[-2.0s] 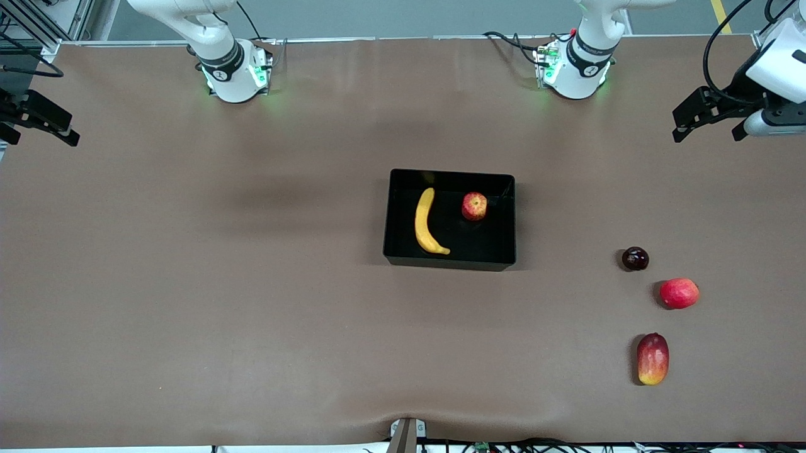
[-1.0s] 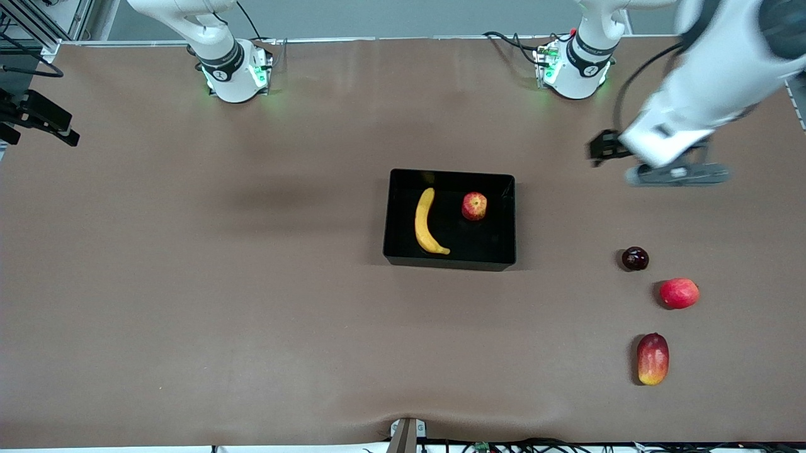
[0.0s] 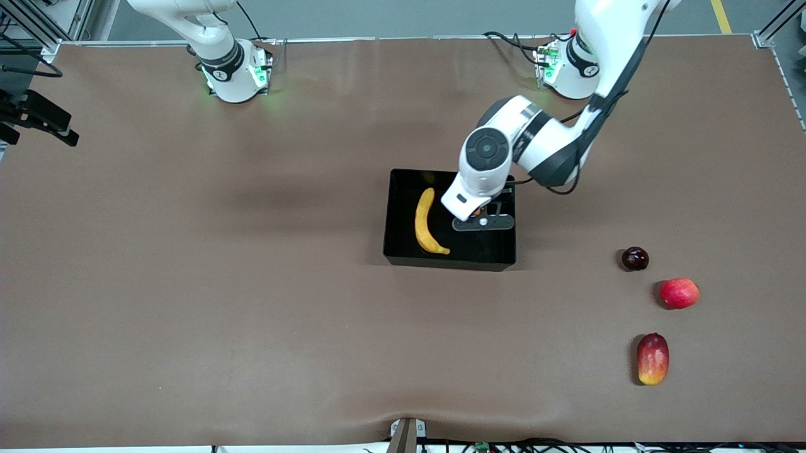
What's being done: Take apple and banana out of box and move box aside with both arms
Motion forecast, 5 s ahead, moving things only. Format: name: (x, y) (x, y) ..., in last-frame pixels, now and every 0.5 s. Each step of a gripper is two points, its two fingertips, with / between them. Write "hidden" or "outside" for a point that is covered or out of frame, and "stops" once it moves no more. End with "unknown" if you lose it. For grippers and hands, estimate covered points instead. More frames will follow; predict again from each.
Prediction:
red-yellow apple: (475, 206) hidden hidden (496, 224) (557, 244) (583, 264) (581, 277) (581, 278) hidden (581, 278) (581, 278)
robot's left gripper: (460, 204)/(496, 202) (456, 213)/(489, 210) (461, 213)/(483, 211) (466, 226)/(491, 222) (541, 256)/(569, 254) (572, 274)/(599, 274) (569, 285)/(593, 284) (571, 287)/(606, 286) (554, 257)/(594, 258) (446, 219)/(483, 218) (411, 224)/(442, 226)
robot's right gripper: (19, 140)/(74, 141) (19, 140)/(74, 141) (19, 140)/(74, 141) (19, 140)/(74, 141) (19, 140)/(74, 141) (19, 140)/(74, 141) (19, 140)/(74, 142) (19, 140)/(74, 142) (20, 140)/(75, 142) (30, 149)/(84, 151) (53, 169)/(102, 171)

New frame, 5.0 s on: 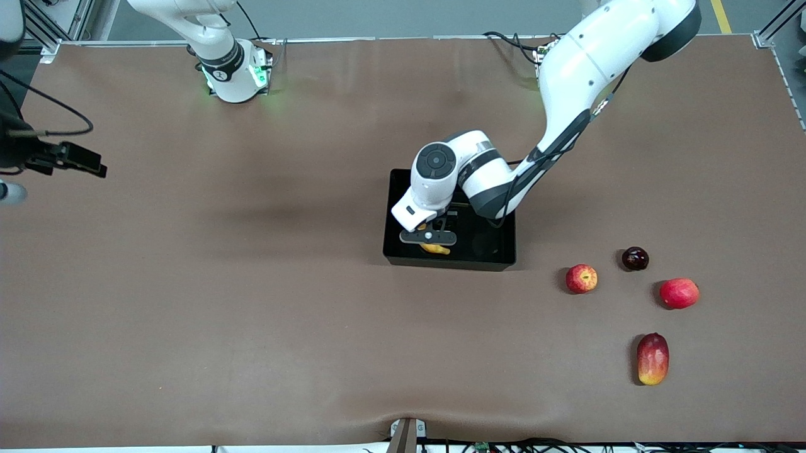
yellow banana: (427, 223) (426, 226) (427, 232) (457, 243) (519, 265) (589, 294) (620, 312) (617, 323) (613, 333) (602, 336) (600, 338)
black box: (450, 220) (450, 220) (450, 225) (451, 228) (451, 228) (451, 228) (449, 230) (446, 233) (438, 237) (388, 243) (301, 247)
robot's left gripper: (411, 224)/(441, 226) (413, 228)/(429, 229) (414, 235)/(426, 236) (428, 238)/(442, 239) (504, 256)/(520, 258) (579, 278)/(595, 283) (615, 298)/(630, 306) (613, 317)/(626, 325) (608, 320)/(619, 329) (593, 327)/(605, 335) (589, 328)/(618, 342)
robot's right gripper: (53, 169)/(102, 172) (69, 177)/(115, 180) (128, 202)/(167, 203) (214, 206)/(253, 208) (294, 215)/(332, 217) (345, 223)/(379, 226) (368, 223)/(401, 226) (384, 227)/(393, 227) (376, 233)/(377, 233) (321, 235)/(322, 235) (233, 230)/(235, 231)

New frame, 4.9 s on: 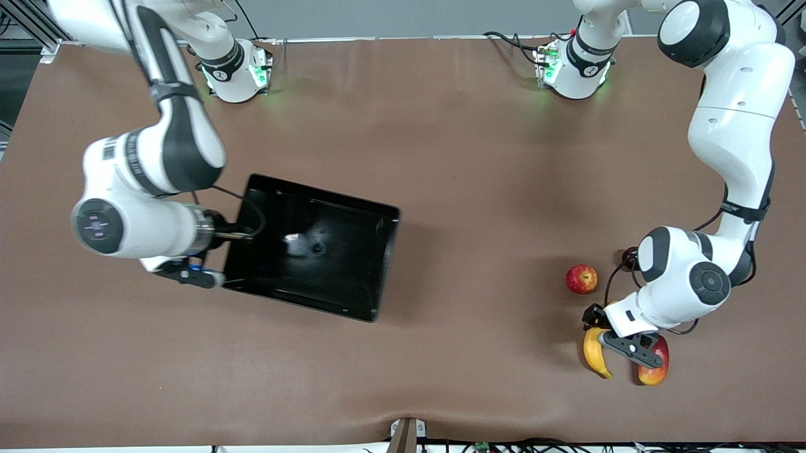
black box: (312, 248) (230, 243) (217, 239) (204, 236) (191, 233) stops
robot's left gripper: (588, 328)/(613, 341) (616, 315)/(656, 330) (684, 266)/(736, 270) (738, 235)/(793, 233) (733, 187)/(792, 183) (719, 166)/(777, 162) (714, 156)/(772, 151) (690, 154)/(748, 154) (689, 143)/(748, 143) (692, 135)/(750, 135) (694, 136)/(752, 135)
robot's right gripper: (243, 231)/(245, 231) (167, 235)/(168, 235) (137, 233)/(138, 233) (132, 230)/(133, 230) (133, 227)/(146, 228) (104, 263)/(138, 259) (79, 292)/(120, 284) (63, 247)/(109, 232) (24, 153)/(78, 141) (23, 118)/(80, 108) outside/(57, 134)

